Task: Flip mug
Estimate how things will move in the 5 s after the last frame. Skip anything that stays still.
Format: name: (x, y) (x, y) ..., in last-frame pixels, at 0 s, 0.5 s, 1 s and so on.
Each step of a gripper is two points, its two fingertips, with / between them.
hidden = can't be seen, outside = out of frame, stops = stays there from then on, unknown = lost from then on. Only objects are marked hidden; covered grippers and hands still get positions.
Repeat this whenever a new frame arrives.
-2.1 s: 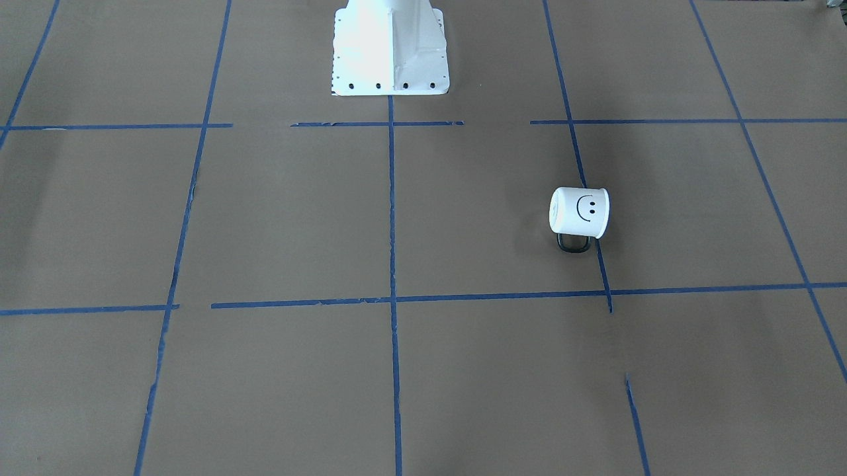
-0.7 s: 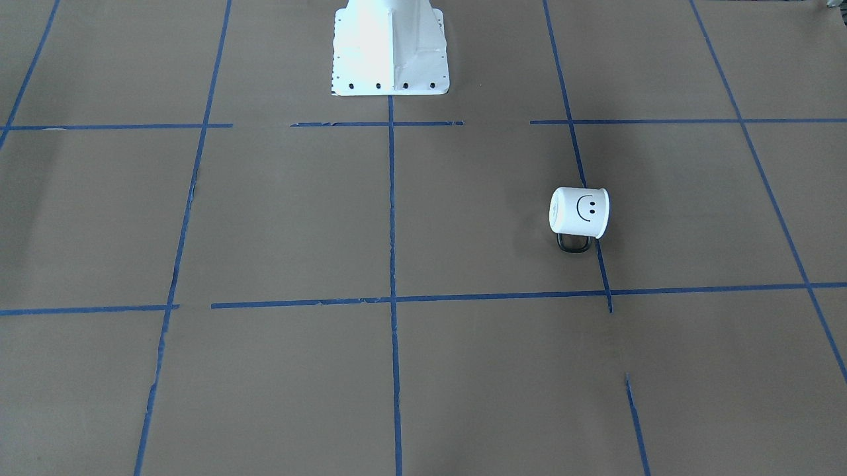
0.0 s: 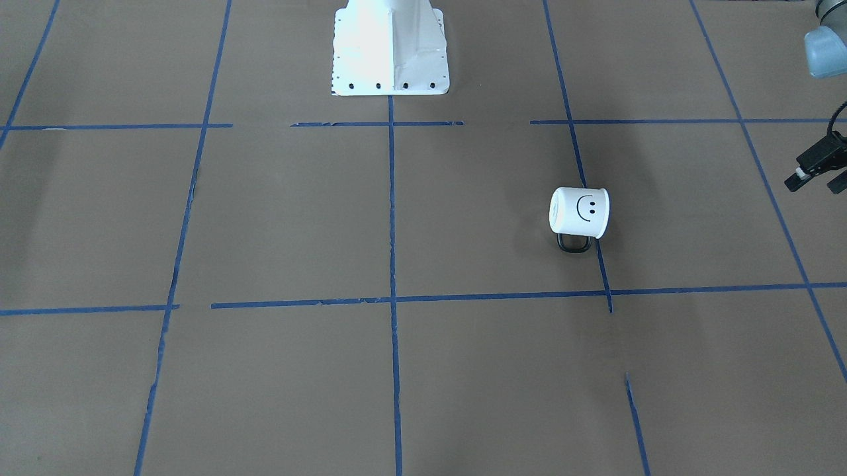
robot's left gripper: (831, 191)/(790, 188) (781, 200)/(755, 194) (739, 205)/(726, 201) (672, 212)/(669, 204) (657, 223)/(643, 204) (636, 221)/(621, 199) (626, 216)/(613, 193) (612, 218)/(600, 195) (599, 216)/(587, 194) (584, 215)/(573, 195) (574, 208)/(570, 200)

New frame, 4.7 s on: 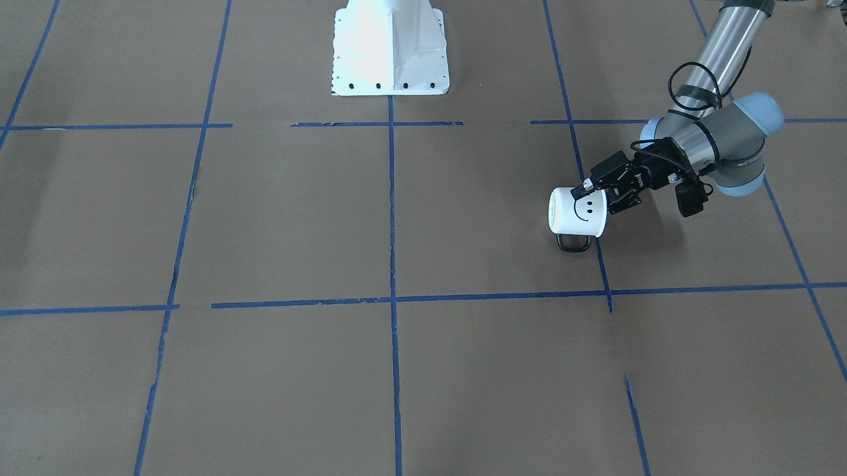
white smiley mug: (577, 216) (573, 208) (558, 207) (520, 222) (483, 237) (438, 240) (391, 242) (390, 235) (395, 229) stops
robot's left gripper: (581, 215)/(571, 195) (574, 200)/(572, 198) (569, 186)/(568, 184) (543, 188)/(543, 187) (491, 226)/(490, 226) (415, 254)/(412, 253) (367, 242)/(364, 242) (365, 236)/(362, 237) (372, 236)/(369, 237) (379, 237)/(376, 238) (387, 236)/(372, 241)

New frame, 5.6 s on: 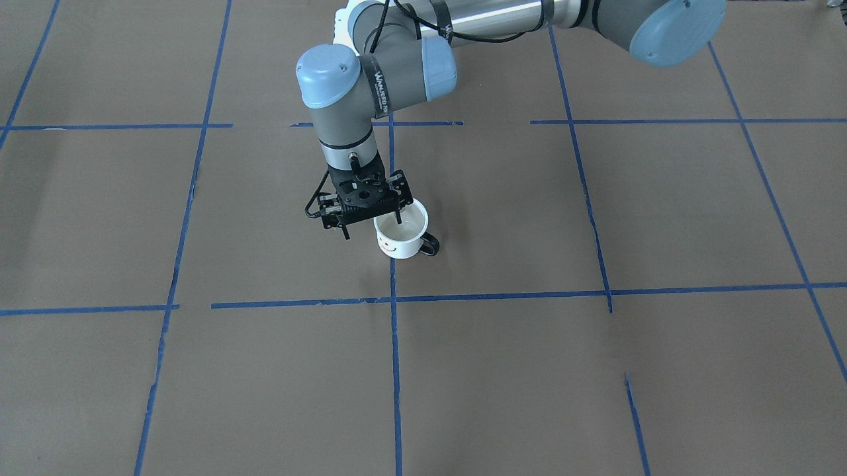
robot's left gripper: (396, 222)/(349, 235) (436, 214)/(385, 225) (573, 220)/(515, 226) outside/(779, 225) outside outside outside outside stops

